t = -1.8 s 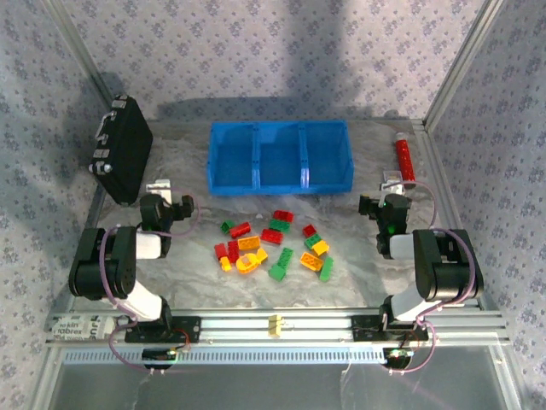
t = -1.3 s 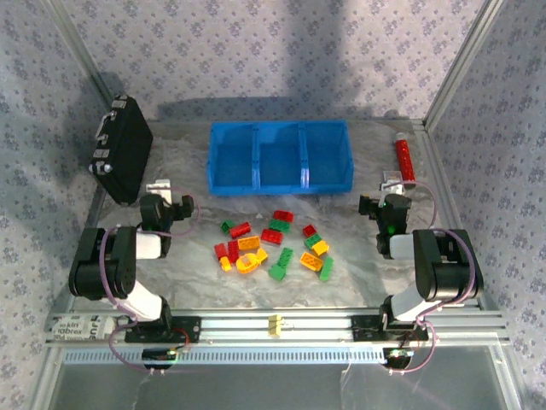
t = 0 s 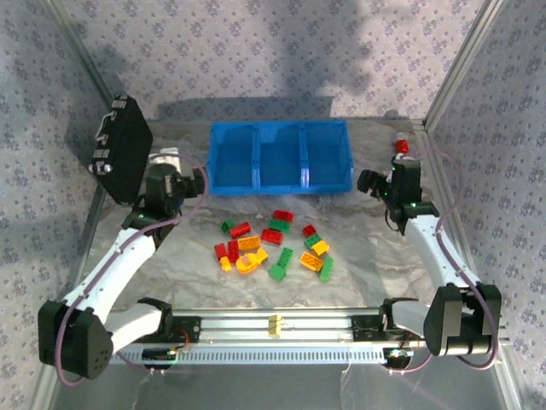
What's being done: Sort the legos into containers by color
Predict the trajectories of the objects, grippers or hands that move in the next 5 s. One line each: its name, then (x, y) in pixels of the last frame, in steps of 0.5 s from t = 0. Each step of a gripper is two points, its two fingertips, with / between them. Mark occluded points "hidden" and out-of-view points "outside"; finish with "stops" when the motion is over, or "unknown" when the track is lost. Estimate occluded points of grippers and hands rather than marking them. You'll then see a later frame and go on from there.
robot's left gripper: (168, 174)/(198, 169) (205, 225)/(232, 226) (207, 246)/(231, 246) (208, 254)/(227, 253) (211, 251)/(223, 249) (213, 249)/(222, 248) (213, 239)/(221, 238) (213, 240)/(222, 239) (209, 243)/(225, 241) (207, 248)/(223, 247) (209, 250)/(218, 250)
robot's right gripper: (366, 177)/(394, 187) (345, 202)/(371, 206) (330, 215)/(355, 217) (325, 219)/(350, 221) stops

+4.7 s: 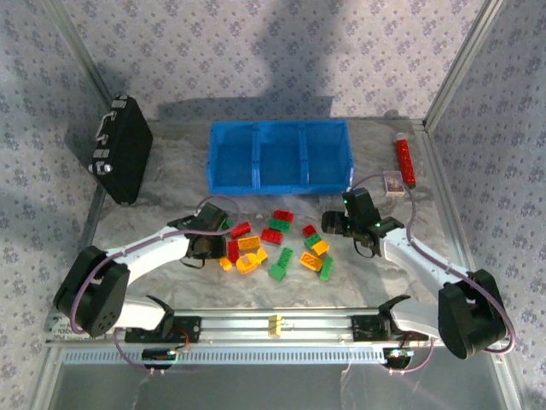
robot's left gripper: (207, 251)/(220, 250) (212, 244)/(220, 244) (216, 208)/(225, 207) (213, 164)/(242, 164) (207, 208)/(234, 207) (200, 235)/(224, 232) (199, 241)/(222, 237) stops
robot's right gripper: (327, 221)/(352, 223) (329, 222)/(354, 224) (331, 221)/(355, 224) (333, 220)/(358, 223) (322, 227)/(346, 226) (285, 259)/(304, 246) (271, 278)/(284, 262) (272, 280)/(283, 265) (272, 282)/(281, 269) (272, 280)/(278, 272) (273, 236)/(280, 230)

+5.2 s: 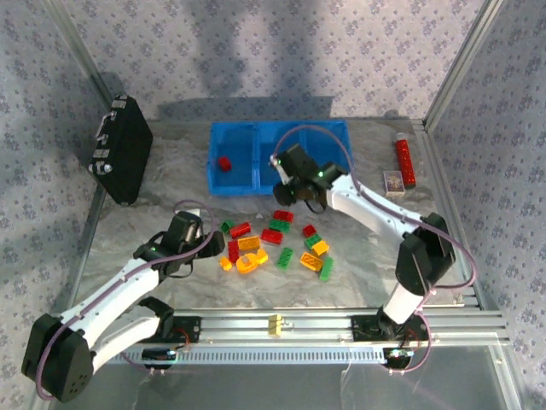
robot's left gripper: (197, 244)/(219, 240) (199, 246)/(220, 242) (202, 248)/(223, 245) (219, 245)/(240, 246) (204, 246)/(223, 242) (196, 249)/(215, 243) (189, 251)/(209, 243) (187, 250)/(205, 242) stops
robot's right gripper: (280, 195)/(289, 191) (273, 164)/(292, 156) (286, 180)/(307, 172) (304, 223)/(323, 216) (266, 264)/(280, 244) (238, 280)/(249, 253) (240, 279)/(249, 252) (242, 277)/(249, 251) (243, 273)/(250, 247) (245, 274)/(251, 251) (247, 271)/(252, 255)

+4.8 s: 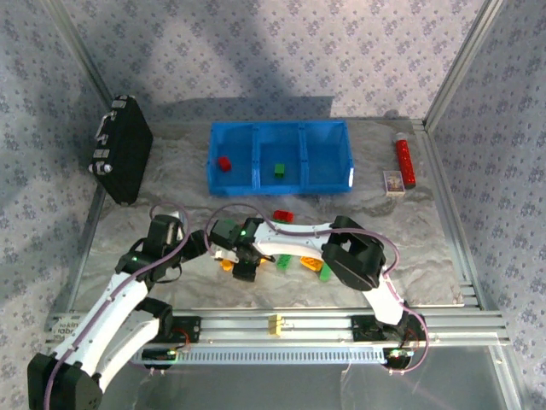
small orange brick: (261, 255) hidden (273, 248) stops
long red brick: hidden (233, 251) (233, 251) (233, 251) (233, 251) (233, 251) (233, 251) (233, 251) hidden hidden (233, 153)
robot's left gripper: (187, 248)/(206, 240) (187, 247)/(205, 239) (194, 250)/(213, 244) (203, 246)/(223, 242) (207, 250)/(227, 247) (216, 251)/(236, 249) (223, 249)/(241, 249) (224, 253)/(237, 253) (228, 233)/(237, 233) (222, 149)/(237, 148) (215, 186)/(240, 188)
robot's right gripper: (247, 273)/(252, 253) (252, 270)/(256, 254) (283, 208)/(295, 197) (321, 165)/(336, 162) (314, 159)/(341, 153) (311, 180)/(337, 173) (314, 188)/(339, 182) (319, 195)/(344, 191) (321, 199)/(345, 195) (321, 201)/(346, 197) (322, 207)/(347, 203)

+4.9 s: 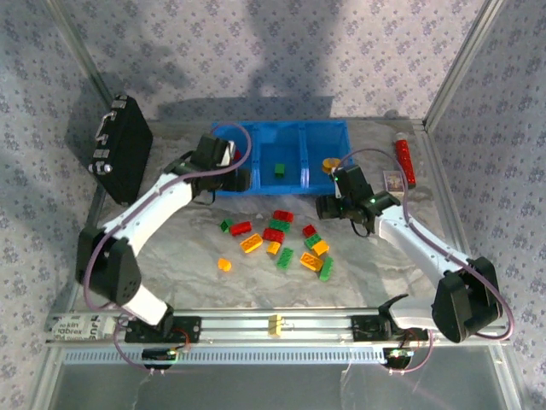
large rounded orange brick: (332, 165) (332, 165) (332, 165) (332, 165) (332, 165) (332, 165) (332, 159) (333, 154) stops
long orange brick: (251, 243) (251, 243) (251, 243) (251, 243) hidden (302, 170) (314, 169) (323, 168) stops
robot's left gripper: (218, 178)/(244, 180) (230, 222)/(251, 228) (240, 237)/(258, 244) (244, 241)/(260, 248) (255, 229)/(264, 233) (296, 175)/(304, 179) (304, 157)/(326, 170) (273, 185)/(291, 202) (232, 225)/(255, 236) (214, 236)/(239, 240) (206, 238)/(231, 238)
robot's right gripper: (323, 206)/(347, 202) (316, 214)/(339, 209) (317, 214)/(341, 209) (326, 214)/(350, 210) (340, 207)/(365, 206) (360, 210)/(384, 215) (360, 212)/(384, 218) (353, 214)/(379, 219) (326, 228)/(350, 226) (320, 252)/(339, 252) (321, 268)/(338, 268)

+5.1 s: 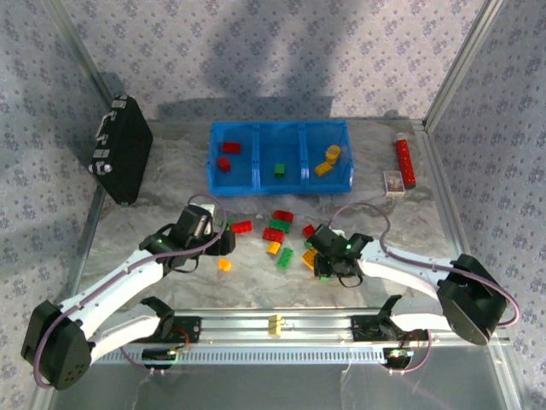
long green brick: (326, 268) (328, 268) (311, 229) (293, 190) (276, 151) stops
small rounded orange brick: (224, 265) (224, 265) (224, 265) (224, 265) (224, 265) (224, 265) (224, 265) hidden (249, 267) stops
robot's left gripper: (206, 238)/(230, 239) (204, 239)/(229, 239) (204, 241)/(228, 240) (207, 243)/(230, 242) (211, 249)/(234, 249) (216, 249)/(238, 250) (215, 256)/(238, 258) (218, 262)/(237, 263) (251, 248)/(269, 249) (211, 236)/(229, 231) (198, 238)/(215, 232)
robot's right gripper: (321, 268)/(337, 268) (327, 268)/(334, 269) (319, 223)/(326, 222) (280, 158)/(301, 155) (295, 183)/(318, 178) (303, 200)/(325, 195) (316, 208)/(339, 205) (319, 214)/(340, 211) (311, 217)/(332, 213) (271, 257)/(292, 243) (235, 268)/(253, 250)

